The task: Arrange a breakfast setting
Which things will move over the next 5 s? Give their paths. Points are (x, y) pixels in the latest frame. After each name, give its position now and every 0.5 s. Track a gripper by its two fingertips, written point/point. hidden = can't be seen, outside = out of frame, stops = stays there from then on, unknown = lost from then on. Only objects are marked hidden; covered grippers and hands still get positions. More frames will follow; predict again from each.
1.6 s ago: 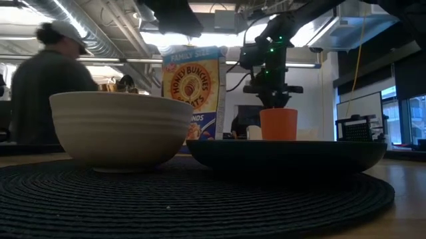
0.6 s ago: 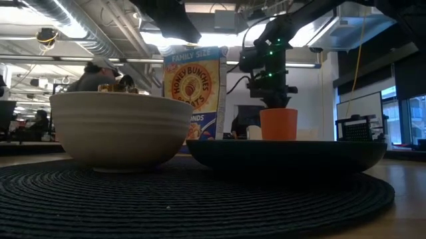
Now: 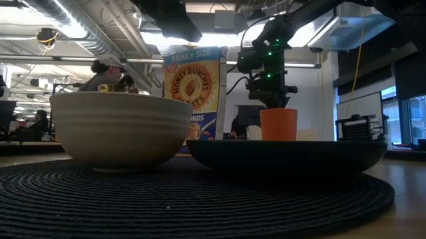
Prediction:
robot's left gripper: (200, 41)/(201, 38) (200, 41)/(201, 38) (200, 41)/(201, 38) (200, 42)/(201, 39) (199, 42)/(201, 39) (193, 36)/(195, 33) (220, 25)/(221, 20) (276, 59)/(280, 56) (285, 89)/(292, 88) (278, 113)/(284, 112) (273, 119)/(278, 119)
robot's right gripper: (274, 121)/(276, 120) (275, 122)/(277, 121) (276, 122)/(278, 121) (278, 120)/(280, 119) (265, 99)/(265, 99) (265, 109)/(266, 109) (273, 74)/(276, 75) (287, 24)/(290, 26) (290, 20)/(292, 22) (295, 15)/(298, 17) (302, 12)/(304, 13)

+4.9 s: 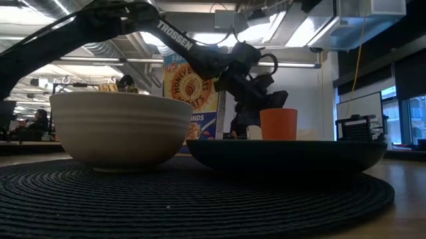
red apple: hidden hidden hidden hidden hidden (286, 82) (300, 48) (286, 36) (287, 63) (289, 90) (291, 118)
robot's left gripper: (275, 118)/(280, 118) (274, 121)/(279, 120) (276, 120)/(281, 120) (277, 123)/(279, 123) (280, 109)/(280, 108) (285, 63)/(285, 63) (306, 27)/(306, 26) (292, 9)/(292, 9) (285, 34)/(285, 33) (305, 64)/(304, 64) (297, 75)/(296, 67)
robot's right gripper: (302, 12)/(304, 13) (300, 11)/(302, 12) (299, 10)/(301, 12) (300, 11)/(302, 12) (299, 11)/(302, 12) (300, 11)/(302, 12) (300, 11)/(302, 12) (299, 1)/(301, 3) outside (300, 7)/(304, 9) (296, 3)/(299, 6)

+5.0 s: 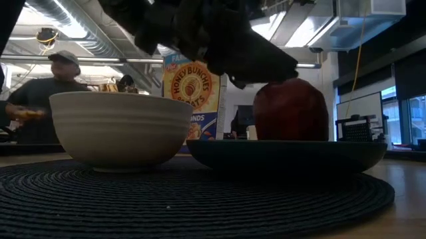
orange cup: hidden hidden hidden hidden hidden hidden (258, 106) (217, 113) (215, 125) stops
robot's left gripper: (297, 75)/(296, 67) (222, 38)/(222, 27) (156, 54)/(159, 49) (138, 67)/(142, 63) (154, 40)/(157, 31) (167, 15)/(169, 4) (149, 13)/(151, 1) (136, 26)/(140, 19) (137, 35)/(143, 31) (134, 64)/(138, 62) (127, 83)/(127, 82)
robot's right gripper: (296, 3)/(299, 6) (297, 2)/(300, 5) (282, 4)/(285, 7) (268, 3)/(276, 12) (276, 73)/(284, 78) (283, 116)/(290, 117) (283, 114)/(283, 114) (228, 102)/(229, 103) (226, 116)/(229, 117) (221, 83)/(233, 91) (223, 54)/(234, 65)

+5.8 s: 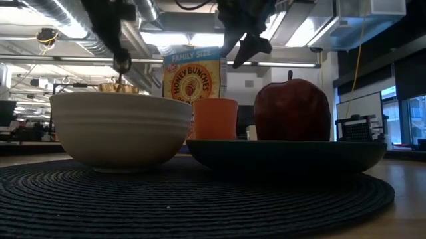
white ribbed bowl: (121, 129) (117, 129) (112, 129) (107, 128) (99, 127) (91, 125) (86, 124) (93, 123) stops
metal spoon: (119, 85) (107, 87) (95, 88) (83, 87) (71, 76) (59, 64) hidden (28, 167) (28, 170) stops
robot's left gripper: (123, 63)/(123, 63) outside (112, 1)/(112, 0) (98, 76)/(98, 76) (121, 68)/(121, 67) (127, 17)/(127, 17) (76, 58)/(76, 58) (96, 109)/(96, 109) (103, 132)/(102, 128) (128, 62)/(127, 52) outside
robot's right gripper: (223, 57)/(234, 68) (215, 52)/(226, 64) (217, 29)/(226, 44) (226, 11)/(234, 27) (226, 14)/(235, 29) (226, 14)/(235, 29) (226, 12)/(234, 28) (231, 15)/(239, 31) (232, 16)/(240, 32) outside/(243, 7) outside

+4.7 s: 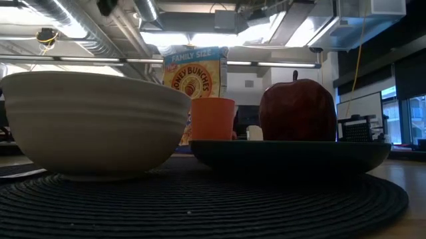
robot's left gripper: outside outside (113, 17)/(113, 16) (99, 18)/(99, 18) (104, 27)/(104, 27) (106, 37)/(106, 37) (100, 45)/(100, 45) (99, 53)/(99, 53) stops
robot's right gripper: outside outside outside (336, 19)/(336, 19) (341, 36)/(341, 36) (344, 39)/(344, 39) (343, 53)/(343, 53) (342, 55)/(342, 55) (345, 62)/(345, 62) (345, 69)/(345, 69) (345, 69)/(345, 69)

